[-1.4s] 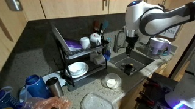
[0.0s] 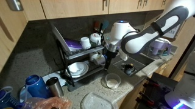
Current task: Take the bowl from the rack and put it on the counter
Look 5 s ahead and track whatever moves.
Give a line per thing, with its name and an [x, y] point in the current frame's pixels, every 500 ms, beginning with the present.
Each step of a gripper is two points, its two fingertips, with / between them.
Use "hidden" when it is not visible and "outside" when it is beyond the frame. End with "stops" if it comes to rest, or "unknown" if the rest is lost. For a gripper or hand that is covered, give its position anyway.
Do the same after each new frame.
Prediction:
gripper: [108, 63]/[105, 70] [98, 66]/[96, 72] [96, 67]/[95, 73] [93, 67]/[93, 75] [89, 69]/[91, 78] [88, 69]/[91, 78] [87, 71]/[90, 81] [91, 69]/[92, 79] [91, 70]/[91, 80] [89, 64]/[87, 74] [88, 67]/[86, 77]

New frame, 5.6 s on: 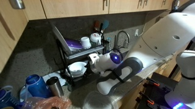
gripper: [85, 67]/[82, 76] [90, 66]/[86, 74] [91, 63]/[85, 70] [91, 63]/[86, 69] [91, 63]/[86, 70] [92, 63]/[86, 69] [93, 58]/[86, 62] [92, 61]/[84, 63] [92, 62]/[83, 63] [90, 65]/[81, 65] [87, 66]/[79, 67]

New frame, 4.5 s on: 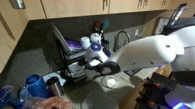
white bowl with flower print: [77, 68] [77, 68] [77, 68] [77, 67] [79, 65] [82, 63] [84, 62] [86, 61] [87, 60] stops
gripper: [90, 64]/[81, 65] [88, 66]/[79, 67] [85, 66]/[81, 67] [83, 66]/[82, 66] [84, 64]/[83, 64] [89, 61]/[88, 61] [92, 58]/[91, 58] [92, 58]/[92, 58] [95, 58]/[94, 57] [96, 59]/[96, 58] [96, 58]/[96, 58]

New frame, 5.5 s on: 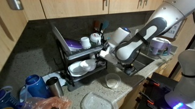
white bowl with flower print: [88, 65] [91, 74] [95, 79] [98, 84] [100, 85] [101, 86] [102, 86] [103, 86] [104, 86] [105, 85] [105, 83]
round clear plastic container: [113, 81] [113, 81] [113, 81] [113, 81] [113, 81] [113, 81] [113, 81] [114, 81] [114, 81] [115, 79] [117, 77]
gripper: [97, 62]/[96, 62] [100, 69]/[99, 69] [102, 75]/[101, 74] [106, 78]/[106, 78] [108, 79]/[108, 79] [109, 79]/[109, 78] [110, 79]/[109, 79] [111, 80]/[111, 80] [112, 81]/[112, 80] [114, 80]/[113, 80] [114, 77]/[114, 77]

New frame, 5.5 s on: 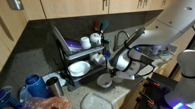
white bowl with flower print: [105, 81] [104, 79] [102, 78] [101, 77] [100, 78] [103, 83] [104, 84] [106, 85] [107, 86] stops
gripper: [113, 76]/[112, 76] [109, 72]/[108, 72] [109, 73]/[108, 73] [109, 73]/[108, 73] [108, 75]/[108, 75] [111, 80]/[110, 79] [113, 78]/[112, 78] [114, 82]/[113, 81] stops

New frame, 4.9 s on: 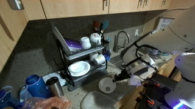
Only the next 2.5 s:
gripper: [114, 81]/[114, 81] [116, 81]/[112, 81] [117, 80]/[110, 79] [116, 77]/[110, 76] [121, 76]/[113, 75] [124, 75]/[116, 74]

